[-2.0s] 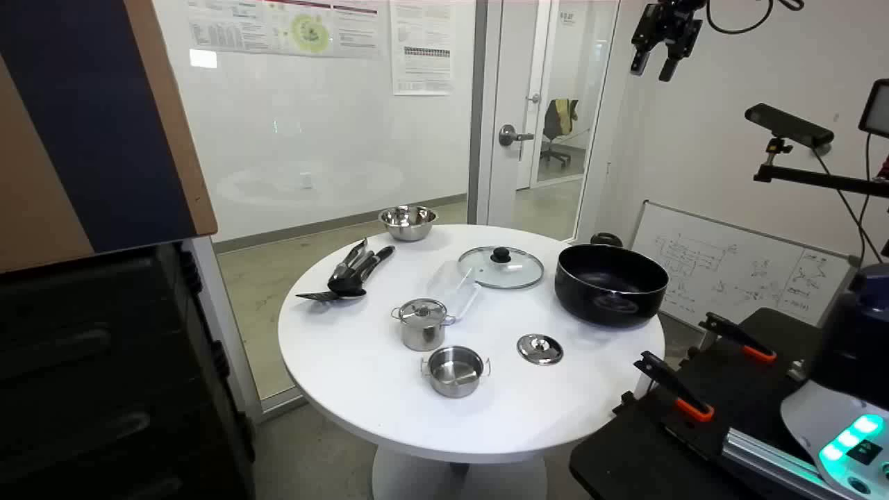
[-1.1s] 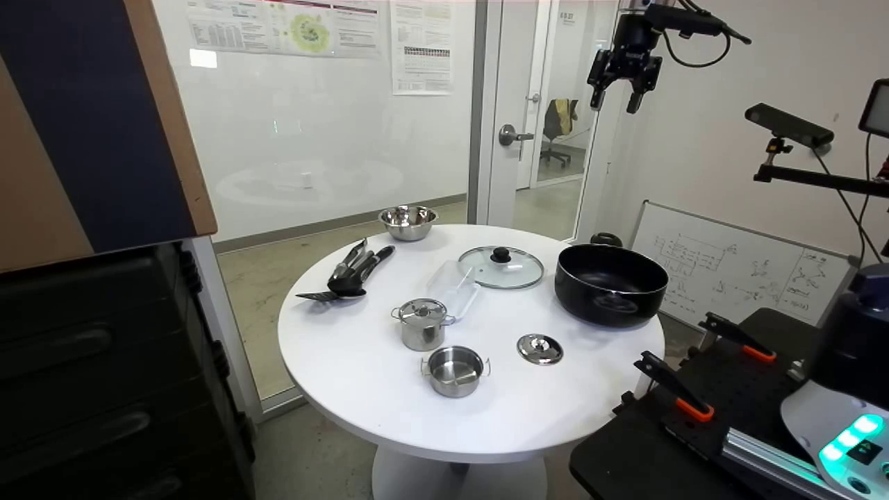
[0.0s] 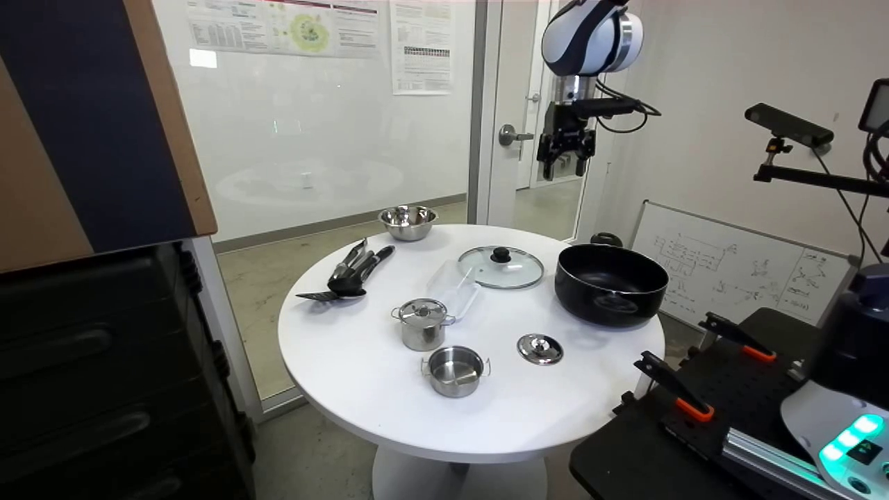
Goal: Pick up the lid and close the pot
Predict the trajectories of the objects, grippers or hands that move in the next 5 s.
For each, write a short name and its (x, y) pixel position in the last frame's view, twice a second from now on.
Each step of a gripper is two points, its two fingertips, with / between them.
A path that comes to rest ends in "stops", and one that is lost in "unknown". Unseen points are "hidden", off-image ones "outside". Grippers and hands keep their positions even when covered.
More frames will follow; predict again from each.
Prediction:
gripper: (579, 176)/(550, 182) (568, 179)/(545, 190) (564, 181)/(541, 193) (560, 185)/(539, 196) (541, 212)/(521, 222) (531, 229)/(512, 238) (516, 236)/(497, 245) (516, 237)/(497, 246) (516, 241)/(497, 250) (513, 246)/(493, 255) (507, 252)/(496, 258)

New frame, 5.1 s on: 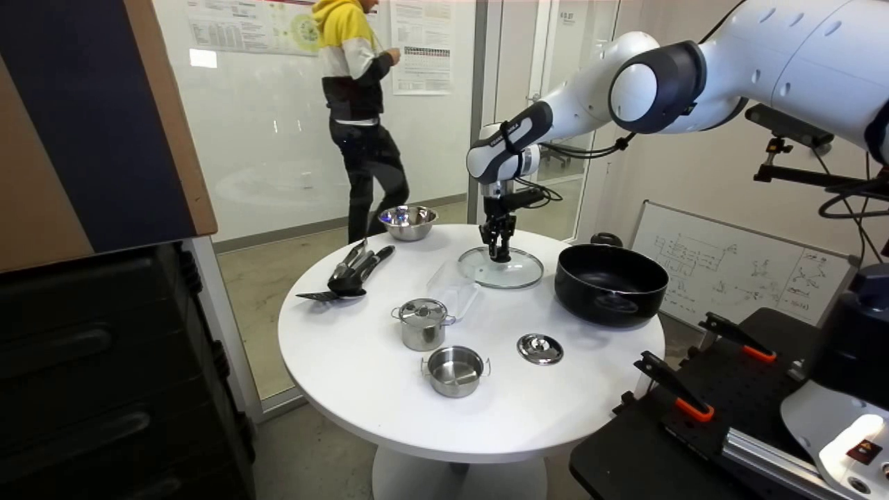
glass lid with black knob: (501, 267) (493, 257) (488, 221) (514, 204) (548, 217) (560, 227) (569, 238) (591, 253) (603, 260) (619, 264) (626, 264)
gripper: (507, 253)/(497, 258) (502, 248)/(492, 252) (492, 206)/(482, 209) (517, 188)/(509, 192) (551, 202)/(547, 207) (559, 208)/(557, 215) (567, 226)/(566, 233) (589, 235)/(589, 243) (600, 241)/(603, 251) (617, 243)/(620, 253) (624, 244)/(627, 254)

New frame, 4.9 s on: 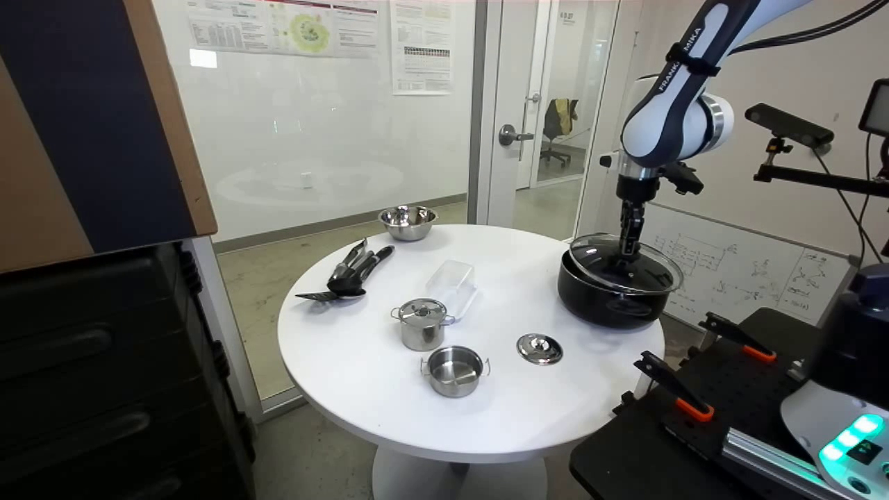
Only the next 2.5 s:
gripper: (624, 243)/(626, 253) (622, 245)/(625, 255) (621, 243)/(623, 253) (620, 240)/(621, 249) (618, 234)/(619, 248) (615, 226)/(616, 242)

